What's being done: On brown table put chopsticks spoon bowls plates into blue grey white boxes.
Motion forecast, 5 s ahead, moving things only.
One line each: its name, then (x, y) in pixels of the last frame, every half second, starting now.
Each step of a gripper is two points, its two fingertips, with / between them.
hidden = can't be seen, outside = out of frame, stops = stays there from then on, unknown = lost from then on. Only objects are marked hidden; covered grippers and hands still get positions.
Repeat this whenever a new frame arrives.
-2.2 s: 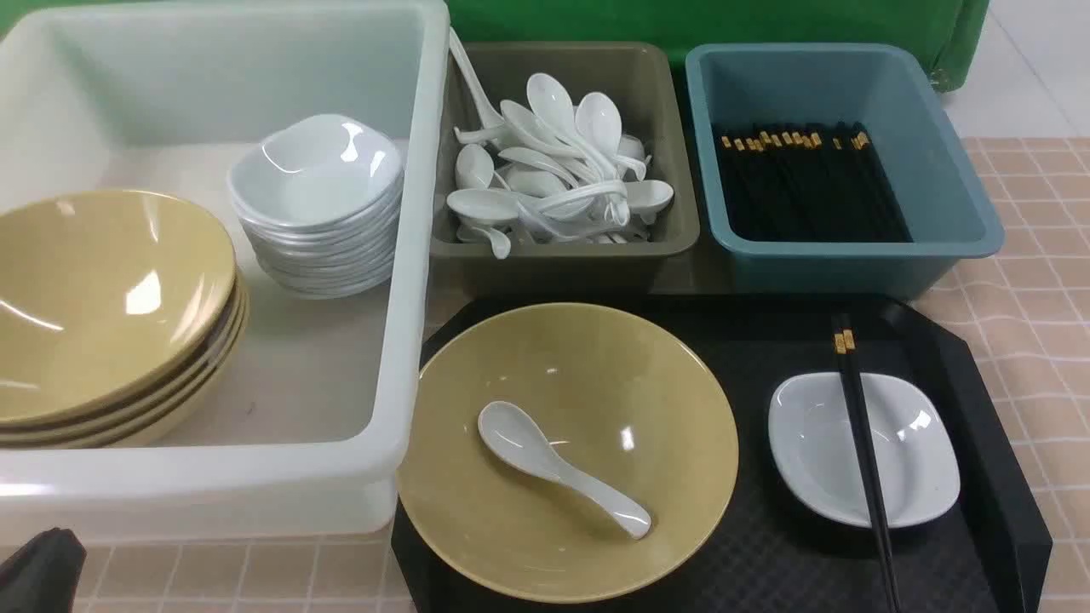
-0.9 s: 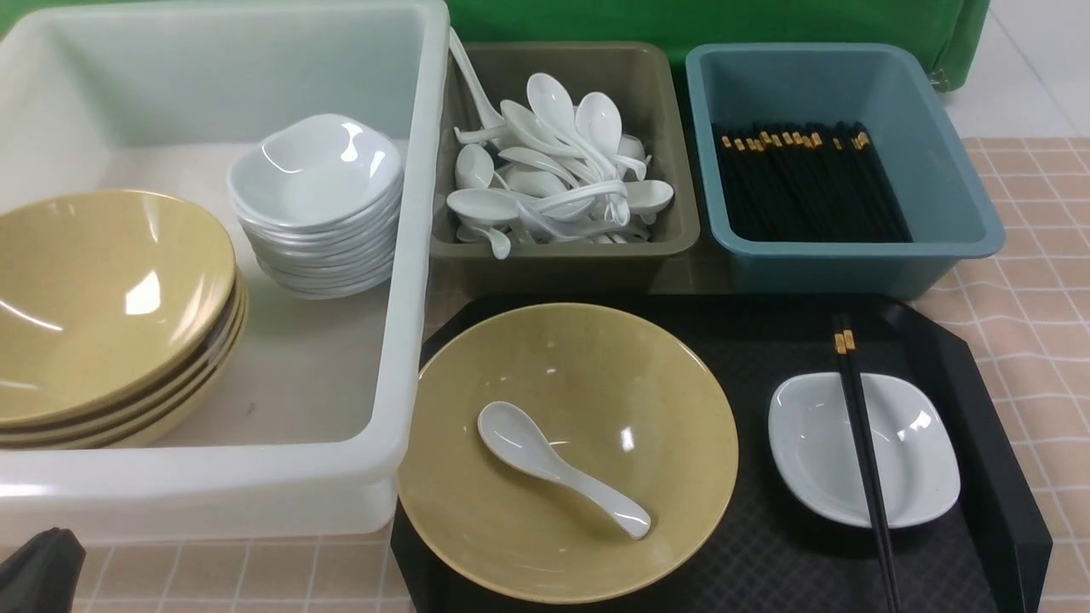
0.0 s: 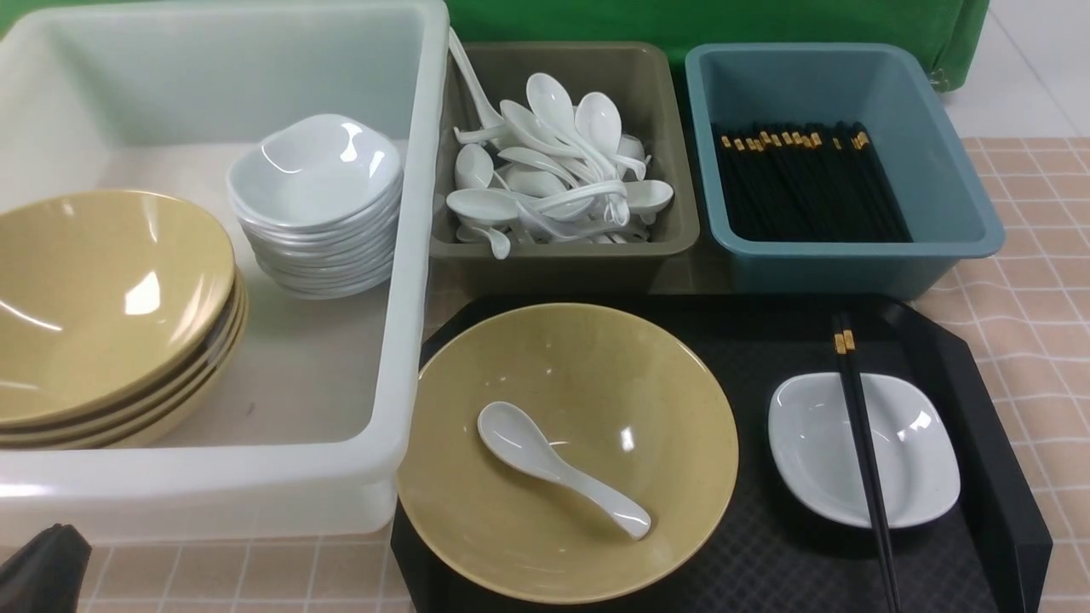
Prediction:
black chopsticks with gold bands: (869, 465) (869, 465) (869, 465) (869, 465) (869, 465) (878, 468) (896, 425) (882, 196) (853, 77) hidden hidden
robot's left gripper: (70, 550)/(70, 550) (105, 511)/(105, 511) (84, 374)/(84, 374) (340, 365)/(341, 365) (550, 407)/(550, 408) (546, 393)/(546, 393) (545, 382)/(545, 382) (589, 188)/(589, 188) (642, 51)/(642, 51) (423, 173)/(423, 173) (292, 297)/(292, 297)
robot's right gripper: outside outside outside (993, 496)/(997, 493) (873, 434)/(921, 418) (831, 460)/(887, 443) (866, 474)/(884, 467) (856, 151)/(875, 144) (812, 64)/(835, 61) (820, 144)/(883, 121) (650, 413)/(684, 364)

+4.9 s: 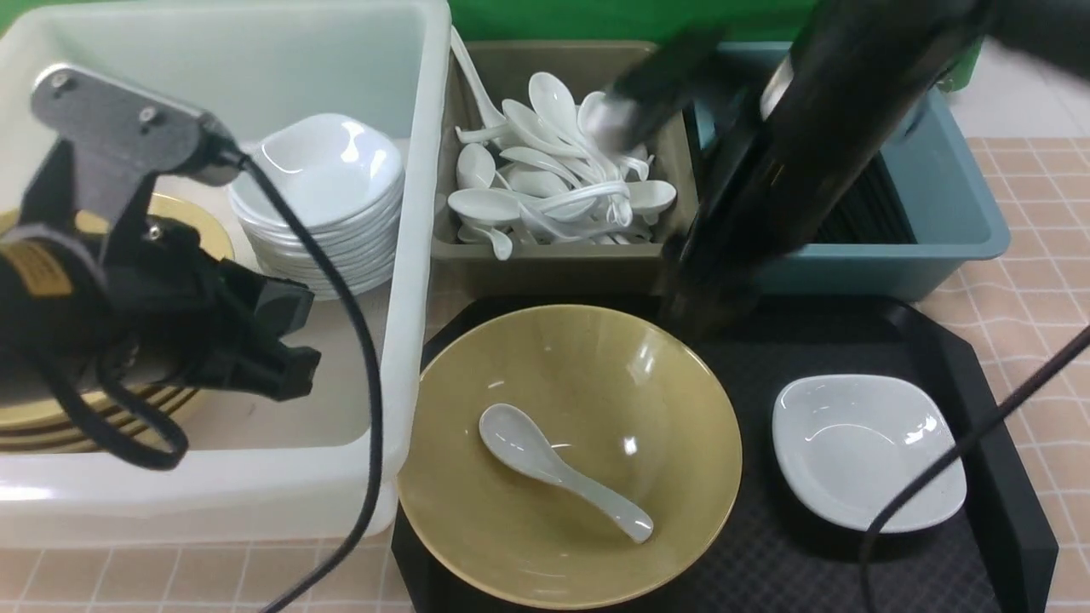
white soup spoon: (562, 470) (562, 469) (566, 402) (579, 141) (596, 139) (613, 136) (627, 134) stops
large yellow bowl: (571, 456) (571, 456) (571, 456) (571, 456) (571, 456) (571, 456) (572, 459) (590, 395) (311, 237) (102, 220) (79, 292)
robot's left gripper: (294, 307)/(294, 307) (292, 282)/(292, 282) (313, 296)/(313, 296) (337, 101)/(337, 101) (395, 163)/(413, 169) (523, 283)/(559, 330) (539, 308)/(570, 350) (559, 332)/(561, 334) (225, 115)/(225, 115) outside outside
robot's right gripper: (672, 340)/(711, 296) (583, 519)/(614, 464) (590, 499)/(599, 481) (590, 119)/(607, 105) (589, 90)/(656, 56) (722, 32)/outside (806, 158)/(835, 130) (805, 161)/(817, 146) (647, 168)/(649, 163) (600, 188)/(602, 182) (618, 175)/(620, 169)

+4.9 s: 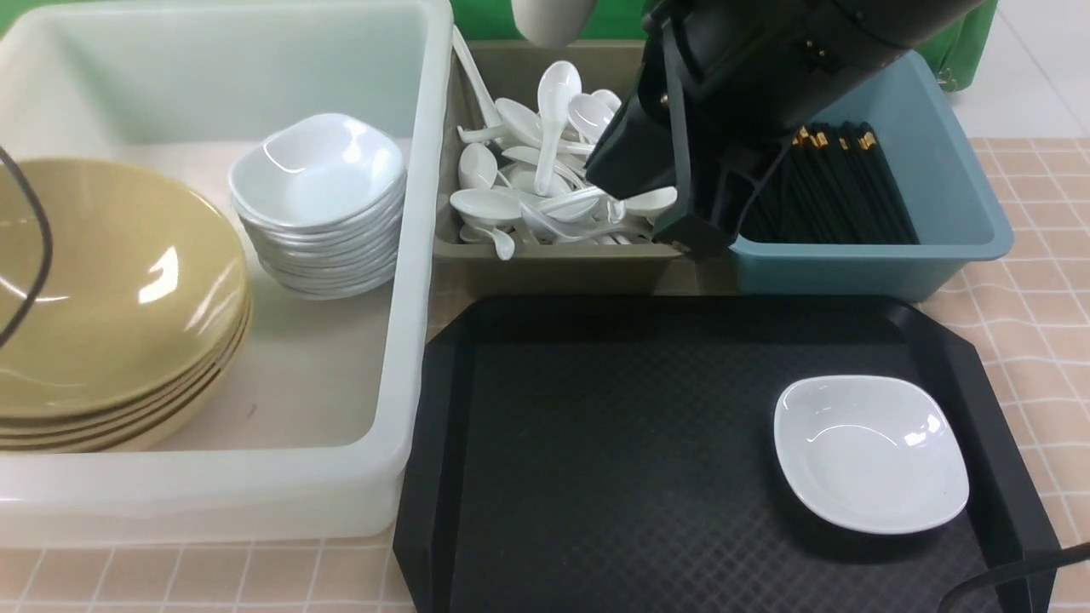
small white dish: (870, 453) (870, 453) (870, 453) (786, 361) (671, 236) (557, 112) (429, 113) (315, 155) (311, 165) stops
robot's left gripper: outside outside (588, 235)/(632, 255) (758, 357)/(814, 380) (808, 419)/(846, 441) (619, 129)/(619, 129) (221, 53)/(222, 53) (244, 135)/(271, 137) (158, 15)/(223, 19) (69, 180)/(70, 180) (6, 430)/(6, 430)
robot's right gripper: (607, 184)/(609, 177) (688, 134)/(692, 128) (885, 227)/(891, 222) (1072, 389)/(1078, 383) (1062, 385)/(1068, 379) (928, 262)/(934, 256) (547, 186)/(552, 179) (559, 214)/(564, 205) (648, 210)/(654, 198) (908, 47)/(918, 31) (1065, 188)/(1076, 170)

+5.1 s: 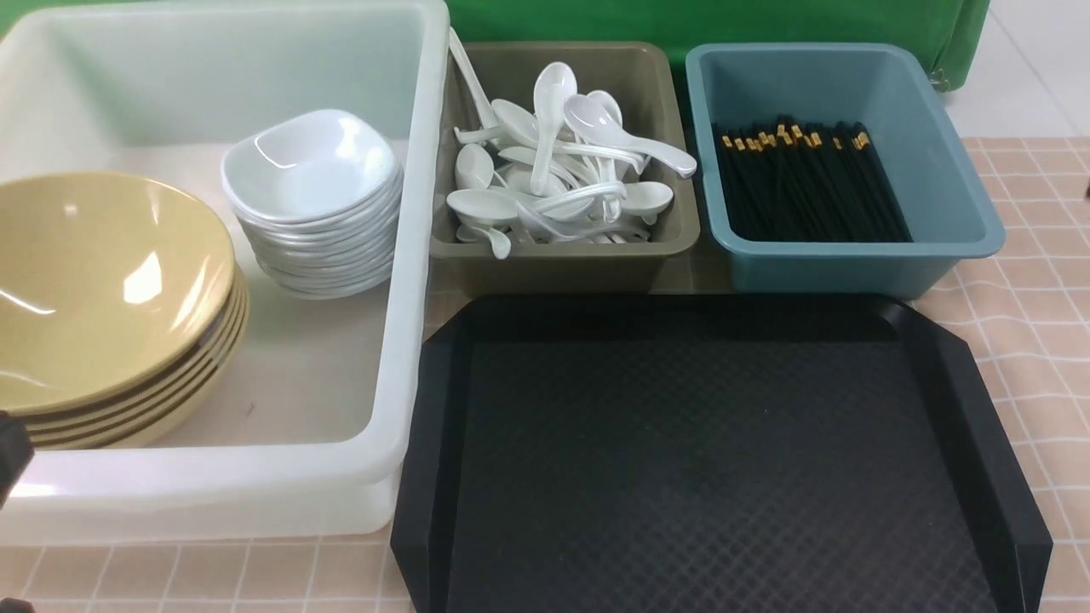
robot's left gripper: (12, 437)/(12, 438) (12, 429)/(12, 429) (12, 429)/(12, 429) (11, 428)/(12, 429) (12, 429)/(12, 429) (11, 428)/(11, 428) (11, 428)/(11, 428) (54, 448)/(55, 448) (19, 483)/(20, 483) (67, 553)/(67, 553) (67, 553)/(67, 553)

